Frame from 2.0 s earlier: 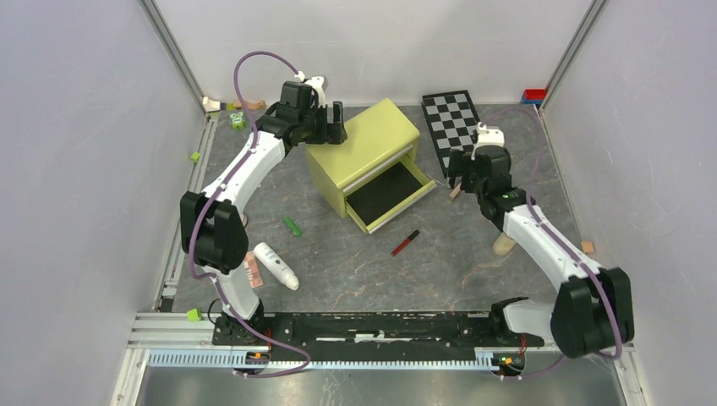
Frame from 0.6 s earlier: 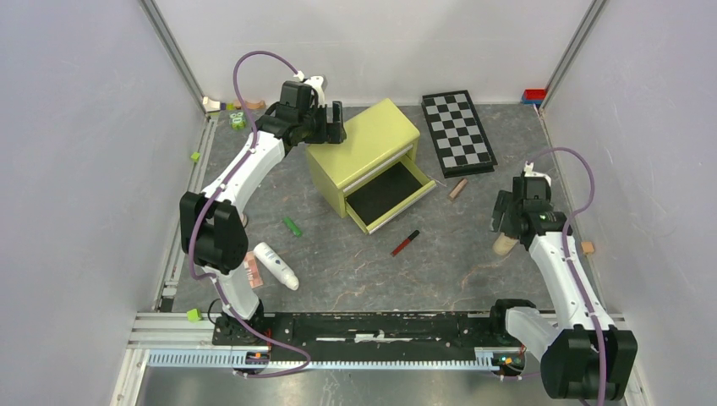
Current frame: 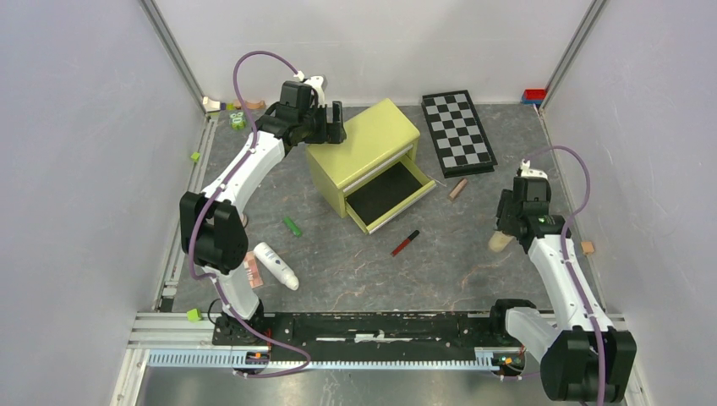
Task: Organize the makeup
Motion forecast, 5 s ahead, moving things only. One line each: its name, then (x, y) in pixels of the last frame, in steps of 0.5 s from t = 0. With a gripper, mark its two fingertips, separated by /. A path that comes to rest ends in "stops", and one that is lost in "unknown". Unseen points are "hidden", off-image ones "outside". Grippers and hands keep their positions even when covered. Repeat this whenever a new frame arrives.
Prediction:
beige bottle with gold cap: (504, 234) (450, 227) (424, 230) (424, 229) (428, 228) (431, 226) (431, 225) (432, 225) (434, 225) (428, 216) (416, 201)
red lip gloss with black cap: (406, 242) (405, 242) (402, 239) (395, 234) (390, 230) stops
robot's right gripper: (499, 223)/(514, 226) (440, 217)/(454, 214) (417, 219)/(432, 213) (411, 218)/(440, 208) (421, 229)/(450, 221) (423, 231)/(448, 225) (420, 223)/(443, 218) (420, 225)/(439, 220) (421, 224)/(435, 221) (426, 228)/(440, 225) (408, 205)/(421, 202)

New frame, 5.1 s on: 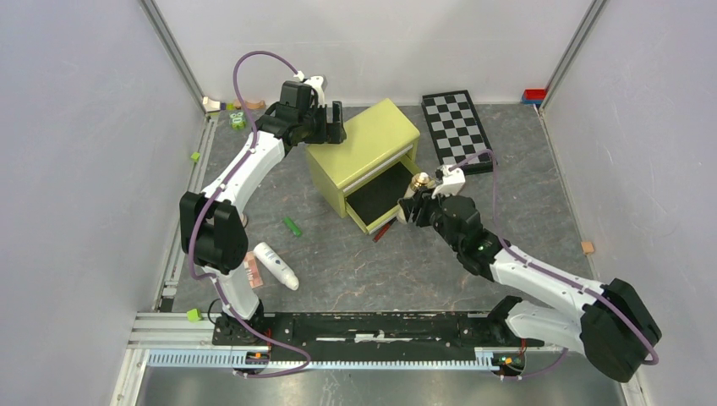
beige bottle with gold cap: (412, 197) (401, 195) (390, 195) (380, 190) (379, 189) (375, 190) (371, 188) (375, 193) (381, 200) (390, 204) (390, 204)
robot's right gripper: (402, 199)/(415, 197) (384, 189)/(394, 193) (383, 186)/(390, 194) (373, 181)/(380, 191) (375, 182)/(381, 193) (370, 183)/(376, 193) (367, 182)/(374, 194) (367, 182)/(374, 193) (372, 178)/(378, 187) (395, 176)/(403, 181) (440, 188)/(453, 191)

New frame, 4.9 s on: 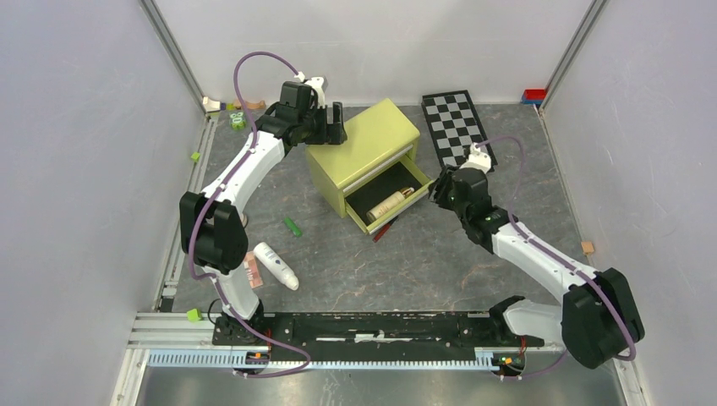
white bottle: (276, 266) (276, 266) (276, 266) (276, 266) (276, 266) (276, 266) (276, 266) (282, 263) (289, 257) (325, 231) (369, 246)
robot's left gripper: (317, 137)/(344, 138) (317, 137)/(345, 138) (316, 137)/(344, 138) (261, 154)/(294, 143) (242, 238)/(267, 213) (255, 262)/(277, 237) (263, 267)/(284, 245) (272, 265)/(284, 252) (274, 256)/(286, 245) (290, 195)/(306, 191) (381, 221)/(395, 232)
robot's right gripper: (432, 186)/(444, 189) (454, 187)/(468, 191) (452, 190)/(466, 193) (462, 179)/(477, 181) (456, 193)/(470, 195) (453, 196)/(467, 198) (452, 197)/(466, 199) (451, 198)/(465, 200) (451, 200)/(465, 202) (456, 197)/(471, 199) (501, 165)/(520, 170)

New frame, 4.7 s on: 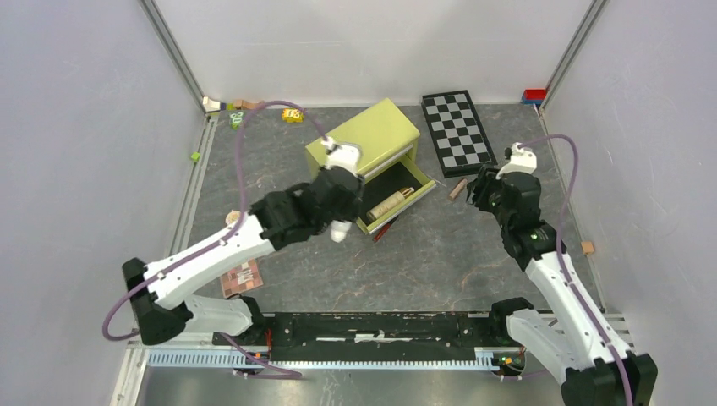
white bottle: (343, 219) (392, 270) (395, 276) (391, 279) (391, 279) (391, 277) (394, 277) (396, 276) stops
robot's left gripper: (340, 196)/(358, 200) (399, 254)/(408, 268) (403, 262)/(408, 278) (397, 267)/(401, 282) (397, 262)/(403, 284) (401, 250)/(411, 272) (386, 296)/(386, 296) (384, 305)/(384, 305) (389, 297)/(389, 297) (394, 291)/(394, 291) (393, 290)/(393, 290)
robot's right gripper: (471, 184)/(487, 187) (512, 166)/(533, 172) (482, 195)/(501, 199) (481, 199)/(499, 204) (481, 207)/(498, 213) (460, 222)/(471, 225) (427, 236)/(431, 236) (413, 248)/(413, 248) (413, 263)/(413, 263) (409, 281)/(409, 281) (410, 280)/(410, 280)

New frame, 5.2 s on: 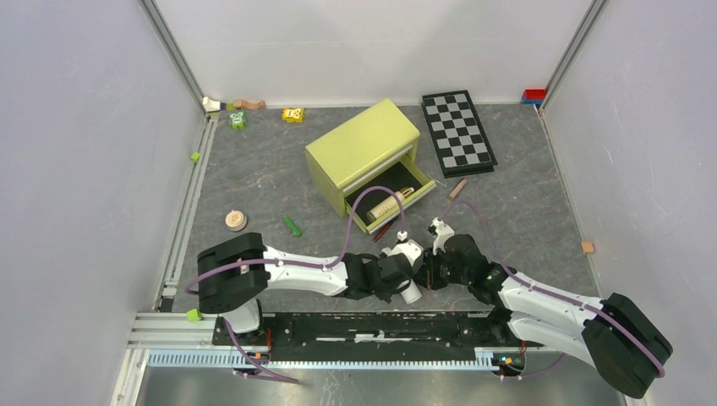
white bottle: (401, 277) (403, 276) (404, 275) (402, 274) (401, 274) (405, 275) (407, 276) (408, 275) (419, 262) (420, 228) (403, 200)
robot's left gripper: (391, 285)/(391, 285) (388, 279)/(388, 279) (394, 274)/(394, 274) (389, 273)/(389, 273) (390, 273)/(390, 273) (394, 277)/(394, 277) (397, 280)/(397, 280) (397, 280)/(397, 280) (377, 252)/(379, 253) (327, 160)/(362, 169) (313, 124)/(351, 129)
robot's right gripper: (412, 279)/(412, 279) (414, 282)/(414, 282) (414, 286)/(415, 286) (417, 276)/(429, 276) (407, 275)/(421, 278) (403, 273)/(416, 277) (403, 271)/(414, 276) (405, 272)/(413, 275) (418, 262)/(427, 264) (416, 221)/(425, 224) (400, 192)/(406, 199)

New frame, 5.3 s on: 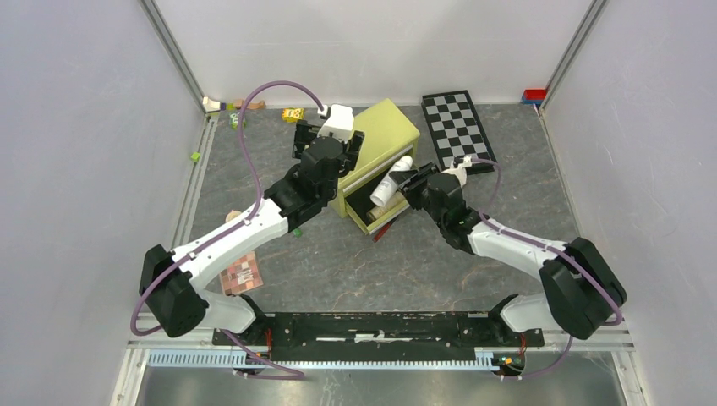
white bottle: (391, 181) (381, 186) (371, 192) stops
robot's left gripper: (309, 133)/(345, 140) (305, 130)/(342, 135) (308, 132)/(343, 138) (309, 137)/(343, 144) (312, 143)/(343, 150) (321, 144)/(344, 149) (324, 143)/(346, 147) stops
robot's right gripper: (393, 174)/(399, 182) (384, 180)/(390, 189) (380, 173)/(389, 185) (408, 154)/(419, 157) (405, 162)/(405, 162) (403, 182)/(403, 182) (397, 188)/(397, 188) (416, 176)/(416, 176) (415, 184)/(415, 184) (407, 188)/(407, 188) (407, 187)/(407, 187)

